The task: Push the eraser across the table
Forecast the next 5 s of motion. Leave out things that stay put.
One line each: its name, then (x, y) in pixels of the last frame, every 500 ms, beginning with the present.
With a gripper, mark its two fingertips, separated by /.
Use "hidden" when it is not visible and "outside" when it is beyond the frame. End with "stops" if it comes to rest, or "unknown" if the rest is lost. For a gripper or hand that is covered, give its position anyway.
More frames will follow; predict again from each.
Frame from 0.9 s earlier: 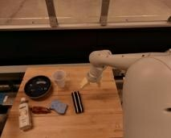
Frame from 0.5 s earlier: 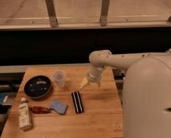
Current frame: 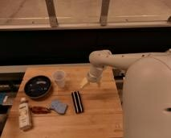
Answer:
black eraser with white stripes: (77, 102) (77, 102) (77, 102) (77, 102) (77, 102) (77, 102) (77, 102) (77, 102) (77, 102) (79, 102) (87, 100)
robot's right gripper: (82, 89)/(97, 87) (82, 89)/(97, 87) (85, 89)/(93, 88) (89, 88)/(90, 88) (84, 90)/(85, 90) (79, 95)/(80, 95) (73, 101)/(74, 100) (73, 101)/(74, 101) (67, 104)/(68, 104) (72, 105)/(73, 105) (80, 104)/(81, 104)

